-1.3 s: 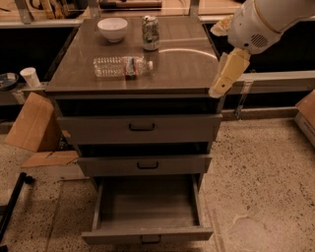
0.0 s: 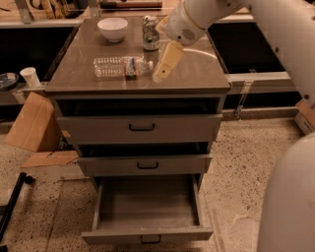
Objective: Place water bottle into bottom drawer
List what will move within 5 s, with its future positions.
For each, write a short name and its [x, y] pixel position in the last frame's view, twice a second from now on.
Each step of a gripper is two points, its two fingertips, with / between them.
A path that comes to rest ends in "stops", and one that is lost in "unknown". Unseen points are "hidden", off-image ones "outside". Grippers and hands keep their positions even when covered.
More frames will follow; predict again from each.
clear plastic water bottle: [123, 67] [123, 67] [123, 67] [123, 67] [121, 67] [119, 67] [121, 65] [123, 70] [125, 74] [127, 87] [131, 114]
robot gripper with yellow fingers: [156, 81]/[154, 75] [143, 82]/[141, 75] [135, 82]/[134, 74] [129, 81]/[128, 72] [125, 80]/[125, 68] [122, 78]/[123, 63] [124, 76]/[124, 62] [127, 82]/[128, 64] [130, 88]/[132, 66] [132, 100]/[133, 77] [136, 127]/[137, 104]

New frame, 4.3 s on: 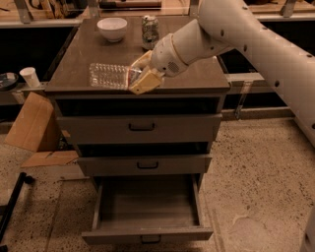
clear plastic water bottle: [125, 78] [130, 105] [137, 141] [142, 163] [148, 178] [153, 190] [157, 198] [157, 206] [158, 205] [159, 204] [158, 202]
robot gripper with yellow fingers: [131, 91]/[132, 68] [135, 118]/[136, 95] [141, 152]/[142, 130] [146, 173]/[147, 153] [151, 189]/[153, 169] [157, 201]/[159, 182] [160, 210]/[162, 191] [159, 216]/[161, 199] [160, 215]/[162, 199] [161, 213]/[164, 198] [160, 211]/[163, 198]

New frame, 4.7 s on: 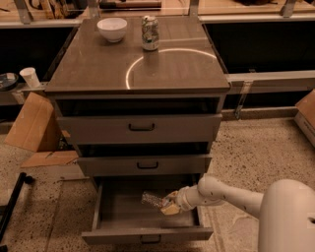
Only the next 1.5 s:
clear plastic water bottle: [160, 202] [158, 202] [156, 204] [153, 207]
robot gripper with yellow fingers: [161, 211]/[164, 197] [160, 211]/[162, 198] [158, 213]/[161, 199] [156, 216]/[160, 199]

